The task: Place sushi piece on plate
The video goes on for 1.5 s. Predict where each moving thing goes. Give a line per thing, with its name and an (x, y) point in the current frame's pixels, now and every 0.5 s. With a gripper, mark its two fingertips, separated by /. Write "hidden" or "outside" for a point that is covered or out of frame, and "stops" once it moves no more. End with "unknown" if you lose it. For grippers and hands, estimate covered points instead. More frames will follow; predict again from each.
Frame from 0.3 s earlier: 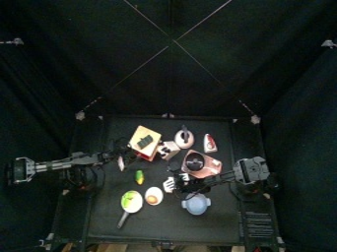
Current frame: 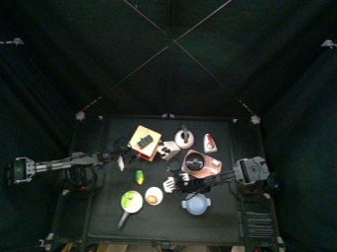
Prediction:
robot's right gripper: (163, 181)/(171, 177) (165, 181)/(173, 177) (177, 177)/(184, 173) (189, 173)/(197, 170)

